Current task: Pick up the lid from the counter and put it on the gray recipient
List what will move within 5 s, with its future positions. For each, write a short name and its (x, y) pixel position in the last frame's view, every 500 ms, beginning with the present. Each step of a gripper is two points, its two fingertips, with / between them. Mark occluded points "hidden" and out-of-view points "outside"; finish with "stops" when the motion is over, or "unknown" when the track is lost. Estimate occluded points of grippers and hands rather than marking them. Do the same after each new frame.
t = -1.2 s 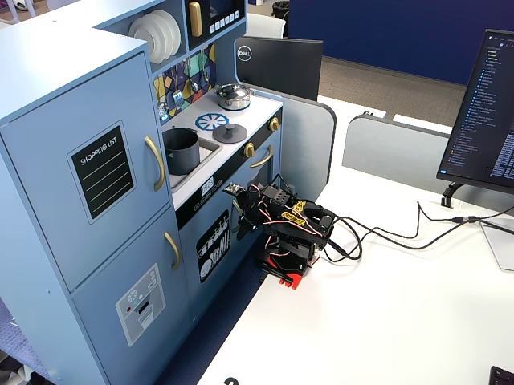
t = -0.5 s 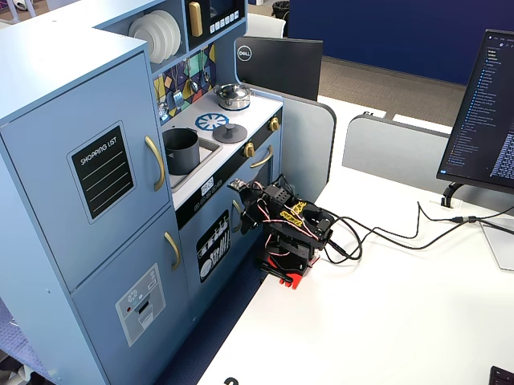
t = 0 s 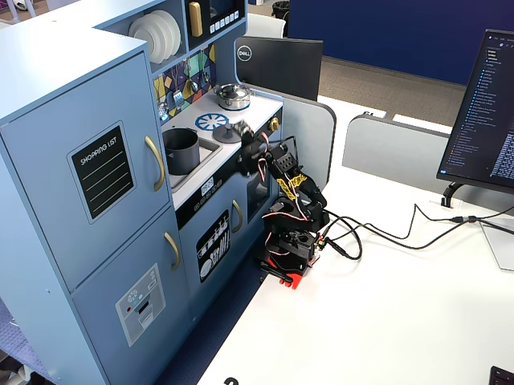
gray lid: (230, 133) (230, 133) (230, 133) (230, 133) (230, 133) (229, 133) (228, 132) (214, 125) (195, 121) (181, 134) (180, 137)
black robot gripper: (242, 176)/(244, 173) (232, 154)/(238, 153) (222, 133)/(232, 132) (219, 135)/(237, 128) (217, 131)/(234, 125) (219, 127)/(230, 124) (221, 125)/(228, 124) (208, 119)/(214, 116) (188, 116)/(193, 113) (173, 130)/(178, 125) (168, 134)/(173, 129)

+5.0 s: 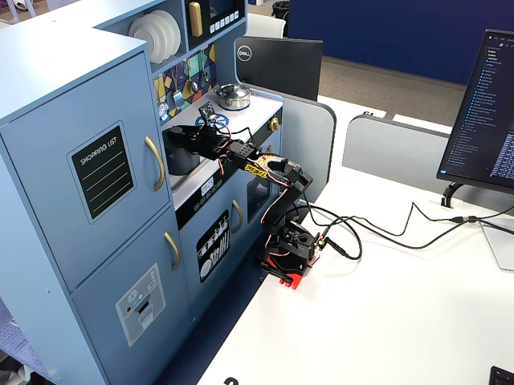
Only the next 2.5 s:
black robot gripper: (168, 134)/(173, 129) (167, 134)/(173, 129) (176, 144)/(189, 133) (207, 173)/(215, 165) (233, 216)/(236, 212) (240, 235)/(242, 233)

